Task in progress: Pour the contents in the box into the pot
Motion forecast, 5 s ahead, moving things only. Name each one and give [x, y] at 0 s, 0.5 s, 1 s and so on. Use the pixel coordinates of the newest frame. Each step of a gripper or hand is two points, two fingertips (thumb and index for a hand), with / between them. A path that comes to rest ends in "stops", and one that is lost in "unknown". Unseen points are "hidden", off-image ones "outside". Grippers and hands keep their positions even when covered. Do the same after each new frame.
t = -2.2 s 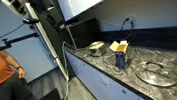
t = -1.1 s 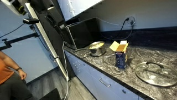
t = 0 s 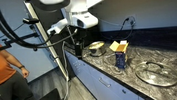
human hand with wristwatch on the right: [24, 78]/[27, 77] [24, 79]/[26, 78] [27, 76]/[29, 75] [28, 75]/[30, 74] [28, 75]/[30, 74] [28, 74]/[30, 73] [28, 74]/[30, 73] [28, 75]/[30, 74] [26, 76]/[28, 74] stops
gripper: [81, 58]/[82, 49] [82, 60]/[83, 50] [82, 65]/[88, 53] [84, 66]/[92, 56] [83, 64]/[93, 55] [90, 62]/[102, 56] [97, 57]/[110, 56] [99, 59]/[111, 59] [105, 59]/[118, 60] [113, 60]/[127, 62] [114, 63]/[127, 65]

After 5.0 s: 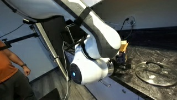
blue pasta box: [121, 56] [121, 56] [121, 55] [120, 55] [112, 51] [103, 46] [98, 44] [96, 44] [95, 43] [93, 40] [92, 39]
human hand with wristwatch on the right: [26, 76]/[28, 75] [26, 76]/[28, 75] [26, 76]/[28, 75] [25, 76]/[28, 75] [23, 77]/[25, 76] [23, 78]/[25, 77] [23, 78]/[25, 77] stops
gripper: [114, 63]/[127, 65] [113, 65]/[122, 66] [116, 64]/[121, 65] [116, 65]/[122, 65] [110, 61]/[116, 60] [101, 58]/[106, 56] [95, 55]/[100, 52] [97, 55]/[102, 52] [96, 54]/[100, 51] [93, 49]/[98, 46] [92, 44]/[97, 41]

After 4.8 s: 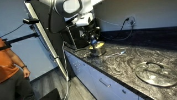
blue pasta box: [92, 39] [92, 40] [93, 39] [93, 39] [93, 39] [94, 39] stops
gripper: [92, 45]/[97, 42] [92, 45]/[97, 42] [92, 45]/[97, 43] [91, 43]/[96, 42] [92, 43]/[96, 41] [93, 42]/[98, 40] [95, 42]/[100, 40] [95, 42]/[100, 40] [94, 42]/[99, 40] [93, 41]/[98, 38] [92, 40]/[97, 38]

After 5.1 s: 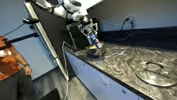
human hand on the left: [2, 51]/[4, 56] [3, 51]/[6, 56] [5, 50]/[7, 55] [6, 50]/[8, 55] [7, 51]/[9, 55] [8, 51]/[10, 55] stops
gripper: [92, 40]/[97, 37] [92, 39]/[97, 36] [92, 38]/[97, 36] [92, 38]/[97, 35] [91, 37]/[96, 34] [91, 37]/[96, 34] [91, 37]/[95, 34] [90, 37]/[95, 34] [89, 36]/[94, 33] [89, 36]/[93, 33] [88, 35]/[93, 32]

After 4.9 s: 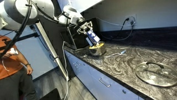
blue pasta box: [93, 36] [93, 36] [94, 37] [96, 38] [97, 37] [99, 37] [101, 37] [102, 37] [102, 37] [103, 36] [104, 38]
human hand with wristwatch on the right: [27, 74]/[30, 74] [27, 75]/[29, 74] [27, 75]/[29, 74] [26, 75]/[29, 74] [25, 76]/[28, 75] [25, 76]/[27, 75] [24, 77]/[26, 76] [23, 77]/[25, 76] stops
gripper: [88, 35]/[93, 32] [88, 35]/[93, 32] [89, 35]/[94, 32] [92, 35]/[97, 33] [94, 35]/[99, 33] [97, 35]/[101, 33] [100, 36]/[104, 34] [101, 37]/[105, 35] [101, 39]/[106, 38] [102, 42]/[107, 41] [103, 45]/[109, 44]

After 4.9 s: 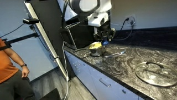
blue pasta box: [104, 37] [106, 41] [109, 45] [112, 50] [114, 53] [116, 56] stops
human hand with wristwatch on the right: [22, 78]/[25, 77] [22, 78]/[24, 77] [22, 78]/[24, 77] [22, 78]/[24, 77] [21, 78]/[24, 77] [21, 78]/[24, 77] [21, 78]/[24, 77] [21, 78]/[24, 77] [20, 79]/[23, 78] [19, 79]/[22, 79] [19, 80]/[22, 79]
gripper: [103, 45]/[108, 43] [105, 49]/[111, 48] [107, 51]/[113, 50] [112, 58]/[118, 57] [113, 62]/[119, 61] [110, 63]/[121, 62] [110, 64]/[123, 62] [112, 70]/[126, 66] [118, 76]/[136, 68] [110, 63]/[128, 51] [89, 48]/[107, 37]

